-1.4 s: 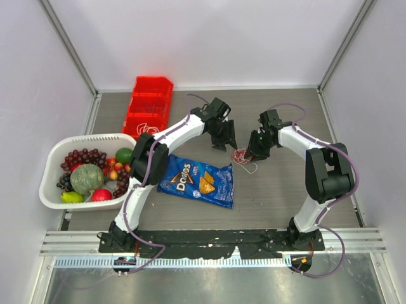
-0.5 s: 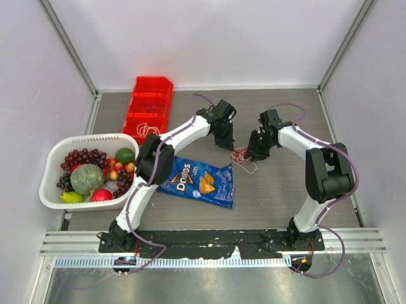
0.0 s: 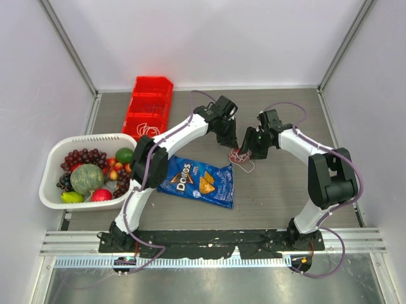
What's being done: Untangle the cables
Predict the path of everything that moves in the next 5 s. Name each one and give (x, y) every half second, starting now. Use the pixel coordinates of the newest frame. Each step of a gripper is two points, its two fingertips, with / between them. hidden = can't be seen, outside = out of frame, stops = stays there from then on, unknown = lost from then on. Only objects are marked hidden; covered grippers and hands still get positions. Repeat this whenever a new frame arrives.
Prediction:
long red cable: (239, 155) (239, 153) (238, 150) (238, 148) (238, 147) (238, 146) (243, 139) (251, 129) (243, 119) (236, 109) (240, 95)
white cable: (241, 159) (239, 157) (237, 156) (237, 155) (237, 154) (236, 153) (237, 154) (240, 158) (234, 161) (229, 161) (229, 135)
thin red cable: (240, 156) (239, 153) (238, 151) (238, 150) (238, 149) (237, 148) (241, 150) (247, 156) (237, 159) (228, 158) (233, 134)
robot's left gripper: (237, 148)/(238, 148) (242, 142)/(242, 142) (240, 139)/(240, 139) (242, 138)/(242, 138) (241, 136)/(242, 136) (245, 133)/(245, 133) (247, 133)/(247, 133) (255, 94)/(255, 94) (244, 59)/(244, 59) stops
robot's right gripper: (239, 154)/(250, 158) (236, 151)/(245, 156) (249, 146)/(257, 153) (243, 142)/(248, 148) (240, 139)/(244, 146) (236, 140)/(240, 147) (236, 140)/(240, 147) (242, 150)/(250, 157) (248, 151)/(258, 157) (233, 144)/(243, 146) (230, 126)/(241, 127)

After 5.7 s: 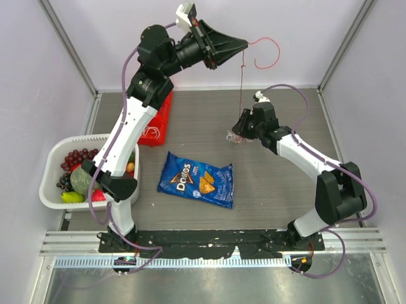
long red cable: (244, 85) (245, 82) (233, 67) (212, 89) (204, 64) (167, 68) (147, 66) (128, 60) (130, 53) (150, 65) (159, 86)
white cable: (236, 137) (248, 145) (255, 146) (256, 145) stops
thin red cable: (239, 138) (252, 147) (259, 153) (261, 151) (263, 148) stops
robot's left gripper: (247, 42)/(247, 42) (236, 28)/(236, 28) outside (189, 0)/(189, 0) outside (135, 5)/(135, 5) (118, 23)/(118, 23) (89, 6)/(89, 6) outside (133, 28)/(133, 28) (147, 74)/(147, 74)
robot's right gripper: (234, 129)/(239, 130) (253, 139)/(257, 140) (257, 147)/(267, 150) (258, 145)/(271, 150) (258, 133)/(272, 138) (258, 138)/(272, 142) (258, 141)/(272, 146) (255, 143)/(268, 147) (254, 143)/(267, 147) (256, 145)/(269, 150) (256, 150)/(269, 154)

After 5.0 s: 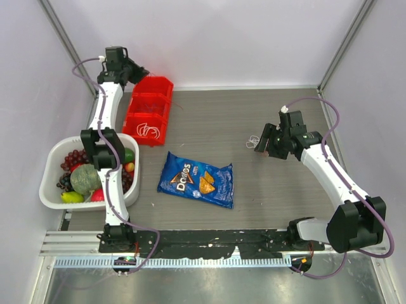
long red cable: (159, 86) (159, 89) (160, 90) (160, 90) (160, 90) (160, 90) (160, 90) (160, 84) (155, 71) (151, 69) (152, 75)
robot's left gripper: (147, 72)/(147, 72) (150, 84)/(151, 83) (152, 90)/(158, 84) (171, 96)/(180, 95) (164, 101)/(171, 102) (165, 107)/(170, 108) (167, 105)/(167, 105) (164, 93)/(164, 93) (157, 55)/(157, 55) (142, 57)/(142, 57) (147, 81)/(147, 81)
robot's right gripper: (256, 150)/(269, 154) (257, 151)/(270, 155) (255, 152)/(268, 156) (254, 155)/(267, 159) (254, 158)/(267, 162) stops

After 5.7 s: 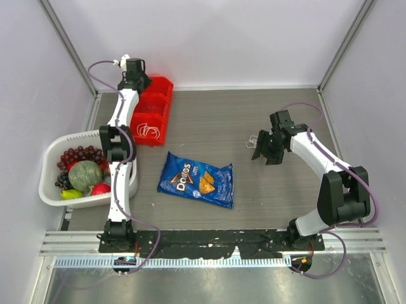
long red cable: (154, 83) (153, 85) (152, 86) (151, 86) (150, 87) (150, 86) (150, 85) (149, 82) (147, 77) (145, 74) (141, 70)
robot's left gripper: (147, 82)/(147, 82) (146, 88)/(152, 82) (138, 87)/(148, 79) (128, 101)/(135, 89) (140, 104)/(141, 95) (141, 97)/(141, 94) (141, 93)/(142, 93) (137, 76)/(137, 76) (134, 69)/(134, 69) (131, 65)/(131, 64) (129, 59)/(129, 59)

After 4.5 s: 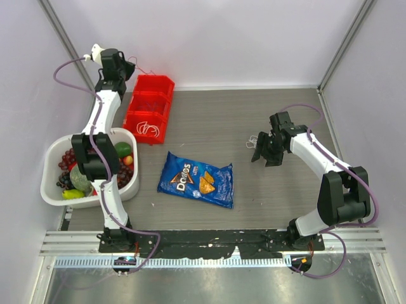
long red cable: (145, 73) (141, 70) (144, 73) (151, 81) (154, 85) stops
white cable: (257, 144) (257, 144) (257, 144) (257, 144) (257, 144) (257, 144) (257, 144) (254, 146) (249, 149) (246, 156) (245, 162)
thin red cable: (263, 148) (263, 148) (263, 148) (263, 148) (263, 148) (263, 148) (263, 148) (260, 151) (253, 155) (248, 163) (247, 170)
robot's left gripper: (131, 64)/(131, 64) (129, 59)/(129, 58) (131, 58)/(131, 58) (145, 75)/(146, 75) (150, 88)/(150, 88) (140, 82)/(150, 69) (164, 115)/(175, 105) (211, 155)/(223, 153) (212, 165)/(225, 164) (227, 158)/(237, 155) (234, 160)/(243, 155)
robot's right gripper: (253, 161)/(265, 165) (253, 161)/(265, 165) (253, 161)/(265, 165) (253, 161)/(265, 165) (253, 161)/(265, 165) (254, 160)/(266, 164) (271, 152)/(283, 159) (266, 145)/(275, 151) (257, 150)/(259, 151) (252, 162)/(252, 162) (251, 169)/(252, 170)

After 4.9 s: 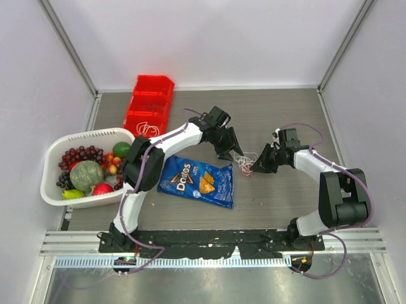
white cable: (245, 162) (246, 162) (247, 160) (250, 157) (251, 161) (251, 162) (251, 162) (251, 160) (250, 153) (248, 155) (245, 157)
thin red cable: (247, 170) (247, 170) (250, 169) (258, 166) (261, 169) (261, 170) (260, 170) (260, 167) (256, 151) (254, 154) (252, 155)
robot's left gripper: (234, 160)/(243, 155) (235, 165)/(240, 162) (237, 152)/(237, 152) (229, 119)/(229, 119) (226, 120)/(227, 120) (226, 142)/(231, 140) (224, 144)/(229, 143) (231, 146)/(238, 145) (242, 147)/(253, 152) (248, 145)/(257, 149) (254, 149)/(254, 150)
robot's right gripper: (251, 169)/(252, 169) (251, 168)/(251, 169) (253, 170)/(254, 170) (266, 168)/(267, 169) (263, 158)/(274, 162) (252, 156)/(257, 160) (251, 160)/(256, 164) (254, 159)/(254, 159) (254, 137)/(254, 137) (253, 137)/(253, 137) (251, 138)/(251, 138)

